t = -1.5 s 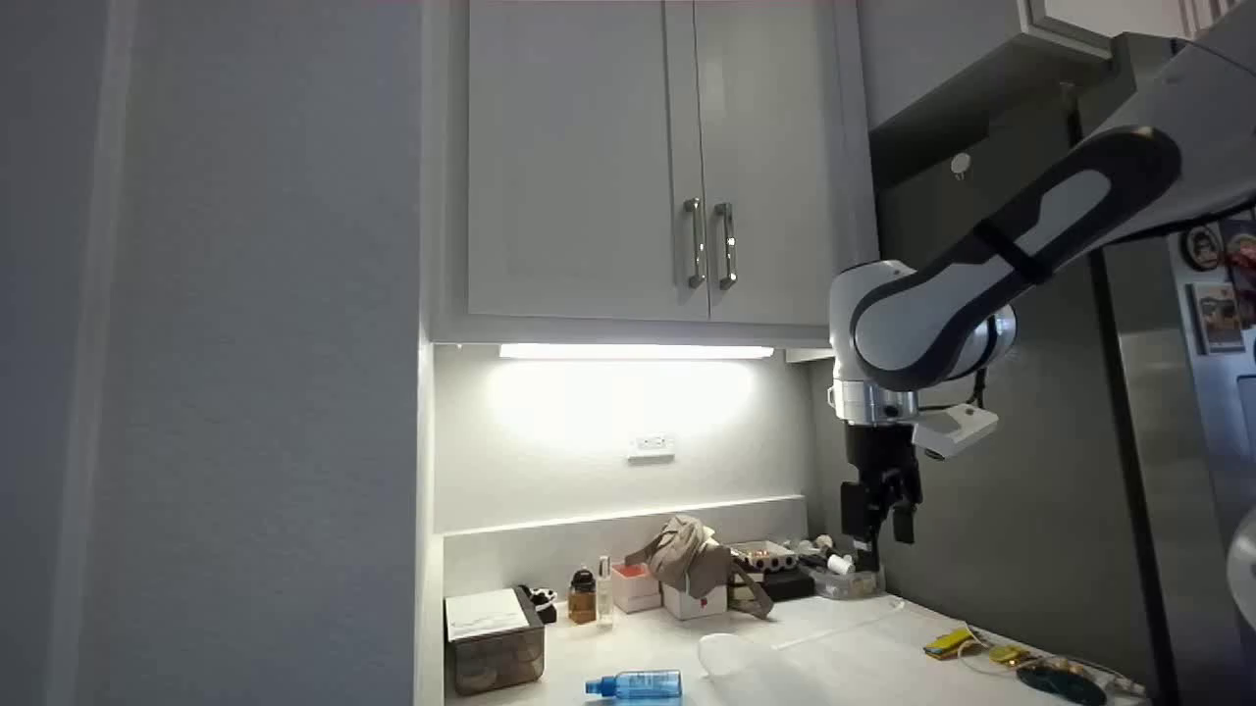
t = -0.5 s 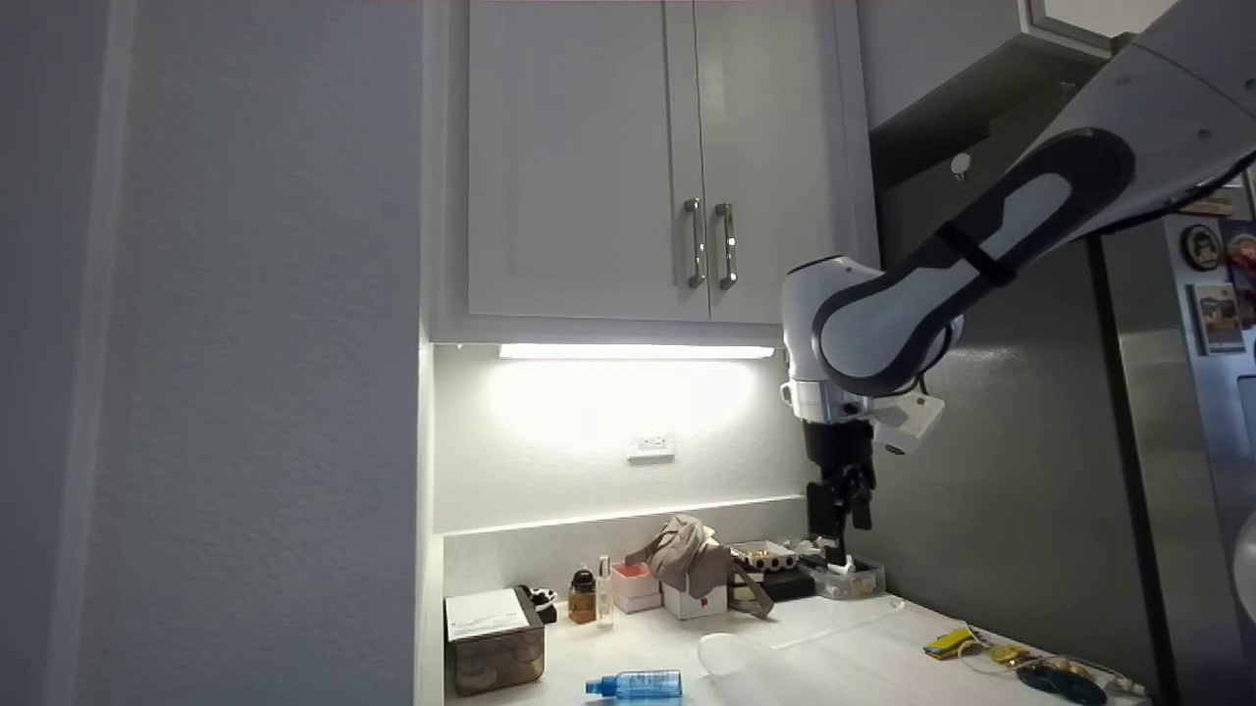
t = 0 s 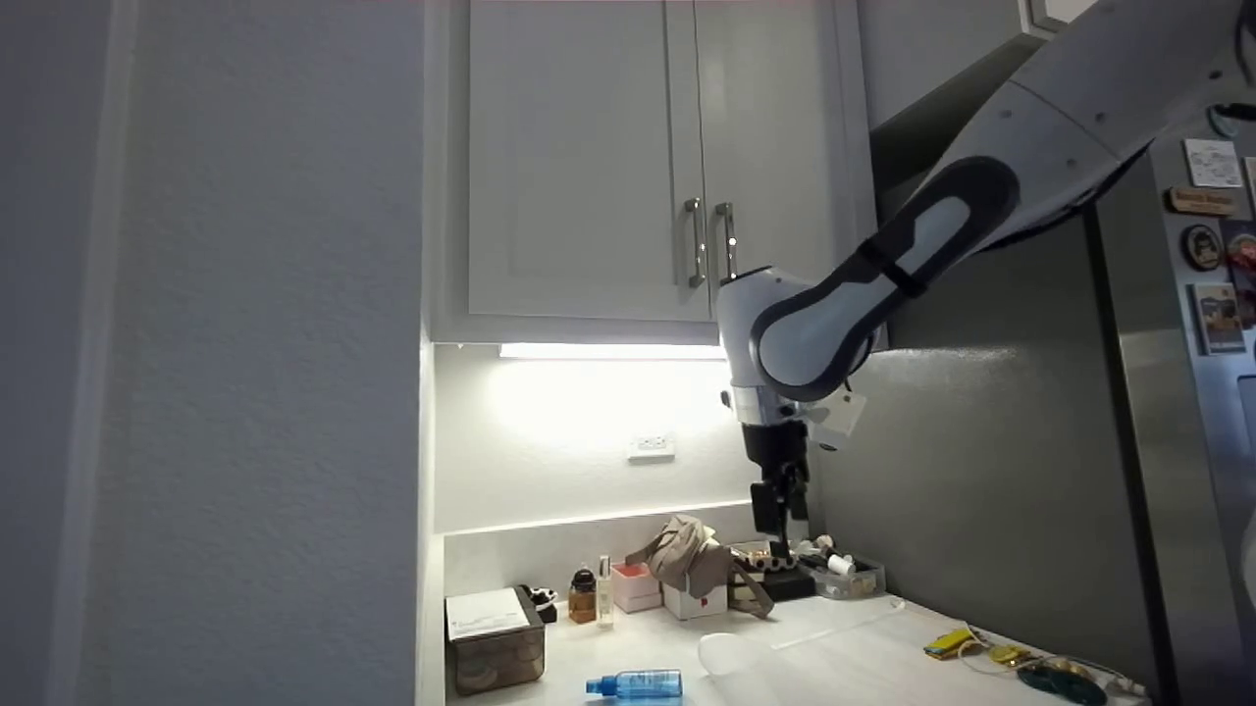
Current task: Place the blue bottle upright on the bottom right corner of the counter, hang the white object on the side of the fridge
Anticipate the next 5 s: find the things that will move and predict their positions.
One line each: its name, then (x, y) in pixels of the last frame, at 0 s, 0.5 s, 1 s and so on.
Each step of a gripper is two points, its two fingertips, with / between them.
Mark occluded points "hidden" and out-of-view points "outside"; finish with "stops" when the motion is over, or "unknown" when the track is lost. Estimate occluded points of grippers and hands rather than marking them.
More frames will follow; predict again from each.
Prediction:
blue spray bottle: (640, 684) (640, 684) (640, 684) (640, 684) (640, 684) (640, 684) (640, 684) (640, 684) (640, 683) (634, 678) (599, 667)
gripper: (798, 520)/(781, 554) (737, 542)/(728, 574) (689, 576)/(686, 608) (665, 605)/(669, 636) (647, 630)/(651, 659) (639, 650)/(644, 679) (633, 676)/outside (624, 685)/outside (624, 689)/(627, 701) (622, 682)/(623, 693) (580, 658)/(578, 670)

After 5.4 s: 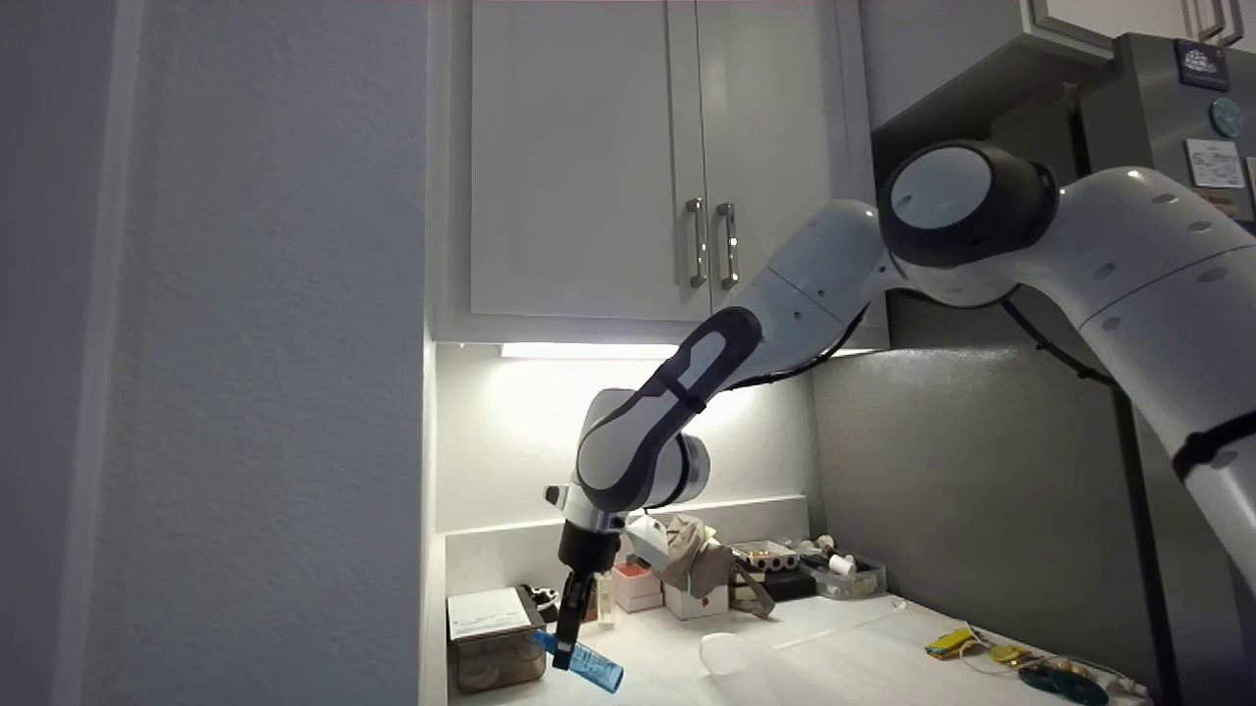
blue spray bottle: (583, 663) (560, 653) (551, 646) (545, 640) (538, 634) (524, 641) (509, 649) (500, 656) (499, 663) stops
gripper: (567, 650)/(563, 663) (552, 639)/(547, 651) (529, 597)/(523, 608) (548, 595)/(542, 602) (532, 609)/(528, 617) (507, 626)/(504, 635) (496, 630)/(493, 639) (492, 634)/(489, 641) (491, 646)/(489, 653) stops

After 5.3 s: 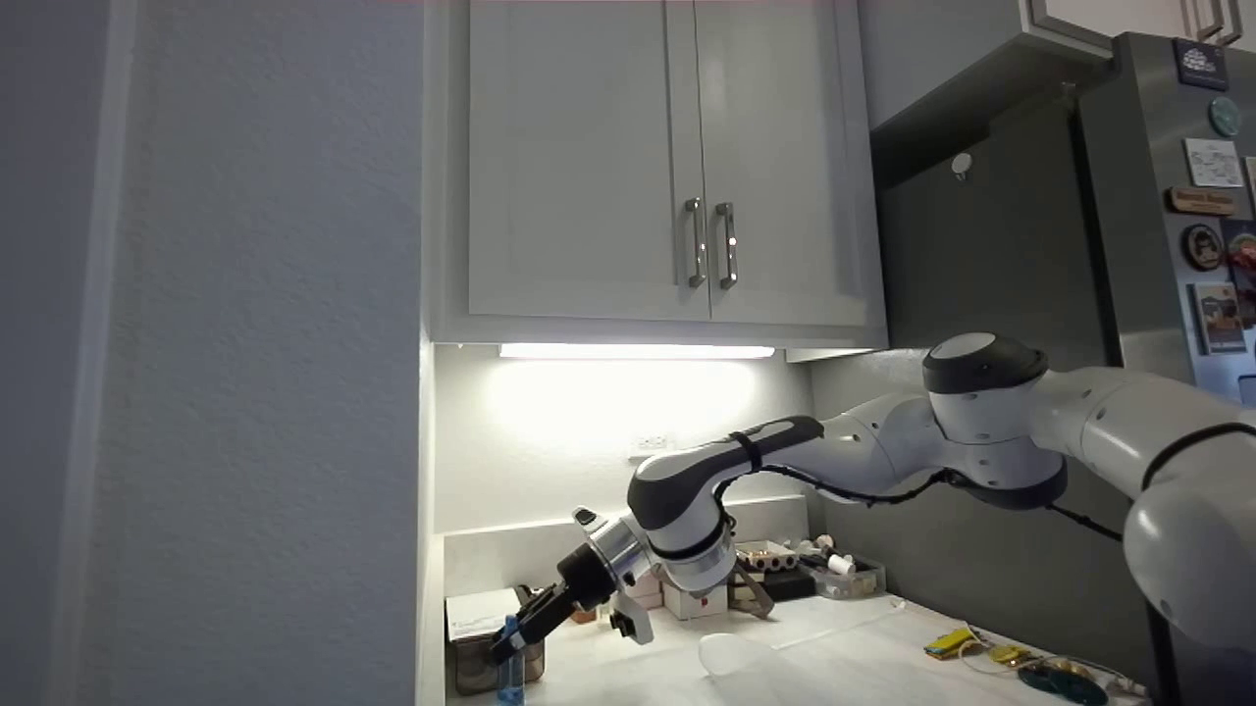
blue spray bottle: (510, 669) (510, 669) (510, 669) (510, 669) (510, 669) (510, 669) (514, 665) (525, 670) (538, 681) stops
gripper: (500, 642)/(499, 657) (496, 640)/(496, 656) (488, 629)/(489, 653) (488, 611)/(487, 644) (491, 596)/(490, 634) (492, 581)/(489, 622) (509, 568)/(501, 611) (533, 561)/(522, 604) (544, 574)/(533, 618) (585, 566)/(575, 608) (615, 511)/(609, 548)

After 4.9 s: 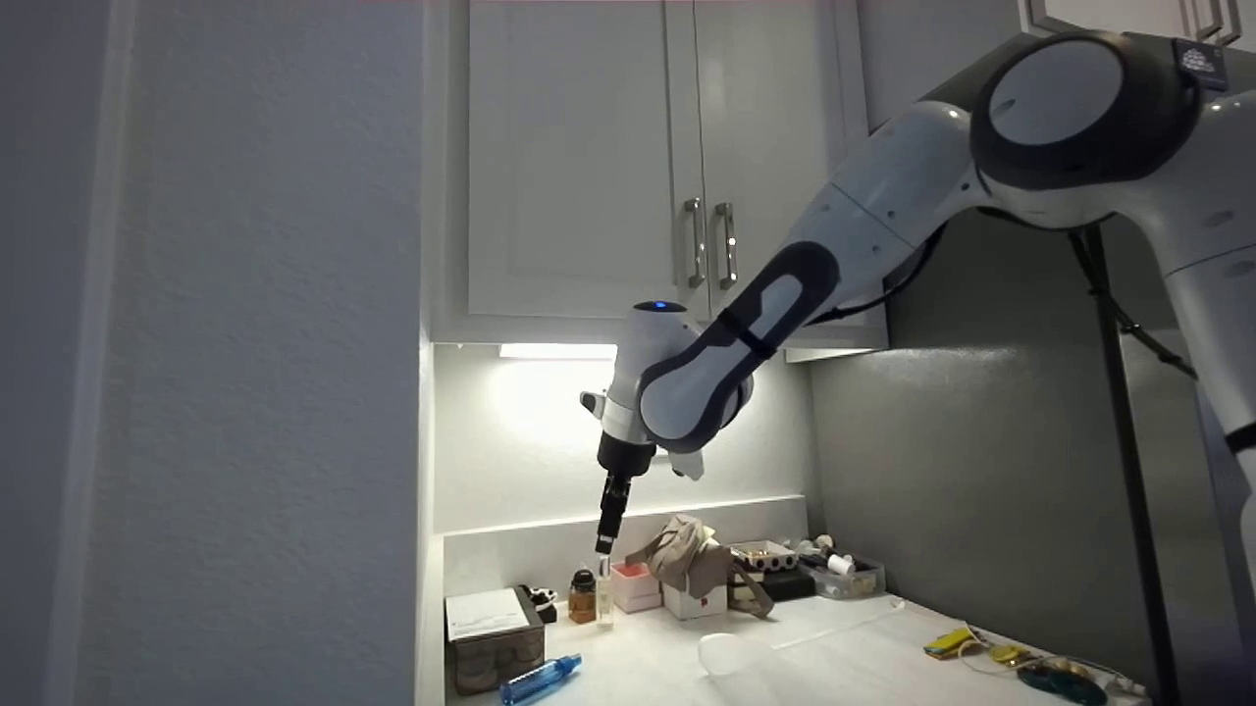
gripper: (610, 511)/(604, 548) (646, 522)/(647, 555) (661, 516)/(666, 545) (625, 550)/(648, 575) (578, 587)/(607, 614) (544, 615)/(578, 634) (538, 644)/(576, 657) (539, 650)/(577, 662) (542, 656)/(580, 667) (540, 662)/(579, 673) (547, 672)/(570, 679)

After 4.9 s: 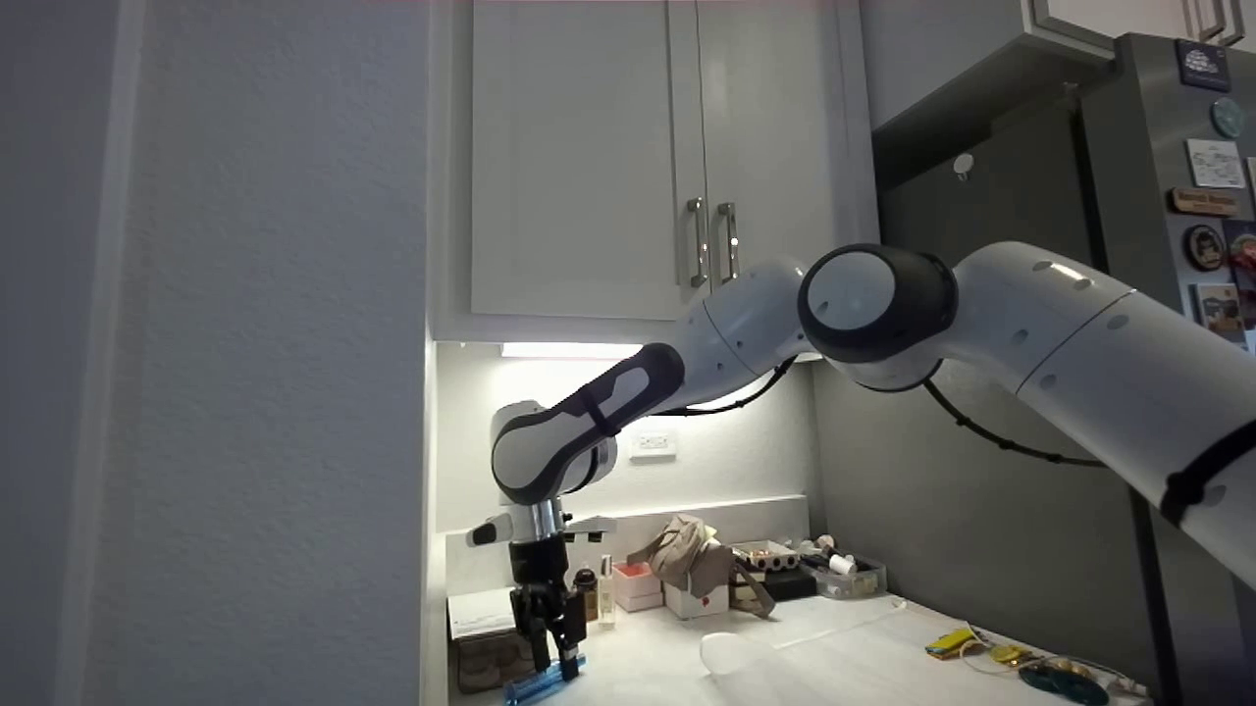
gripper: (544, 666)/(572, 675) (546, 682)/(578, 691) (556, 691)/(566, 694) (555, 687)/(559, 688) (538, 662)/(565, 671) (512, 618)/(540, 652) (568, 610)/(586, 657) (583, 627)/(599, 676) (591, 622)/(606, 666) (581, 616)/(597, 654) (569, 631)/(587, 662)

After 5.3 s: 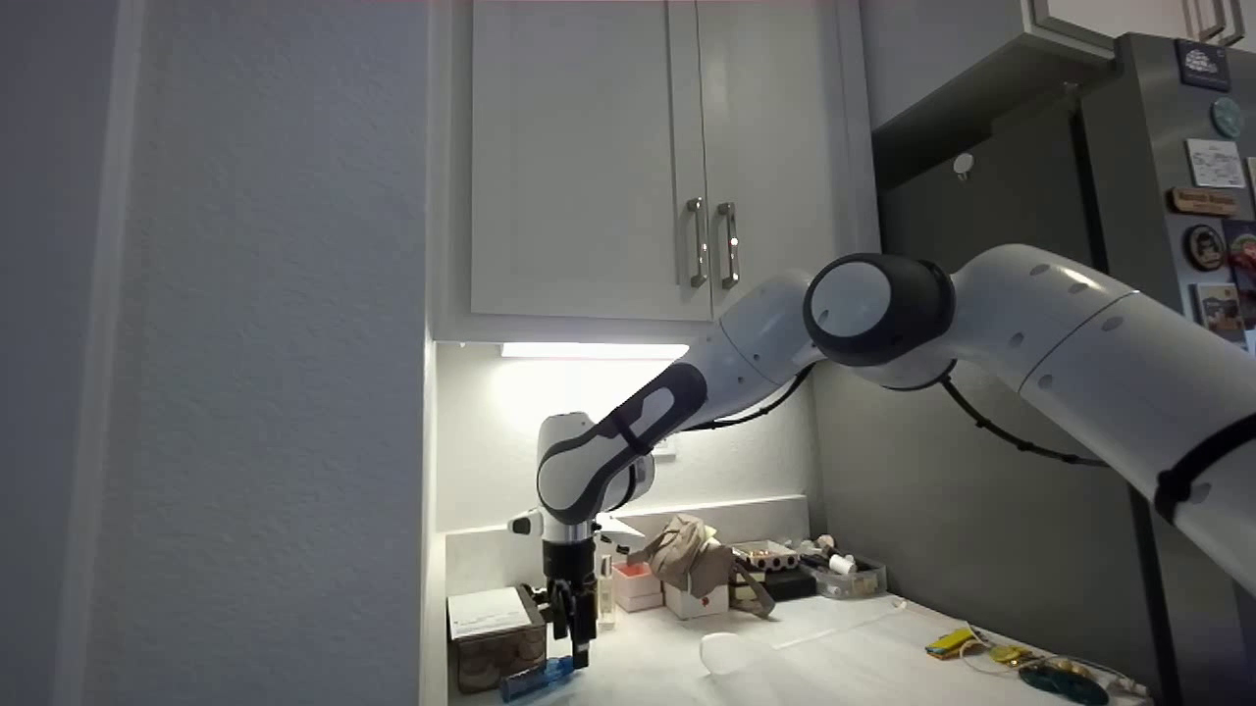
blue spray bottle: (540, 679) (540, 679) (540, 679) (537, 676) (531, 668) (545, 663) (606, 661) (672, 653) (715, 639) (732, 634) (746, 630)
gripper: (563, 636)/(582, 663) (562, 649)/(582, 670) (568, 661)/(583, 677) (571, 668)/(577, 674) (562, 665)/(567, 670) (575, 644)/(581, 650) (649, 634)/(656, 639) (703, 612)/(712, 616) (739, 589)/(749, 595) (765, 575)/(774, 582) (760, 575)/(769, 582)

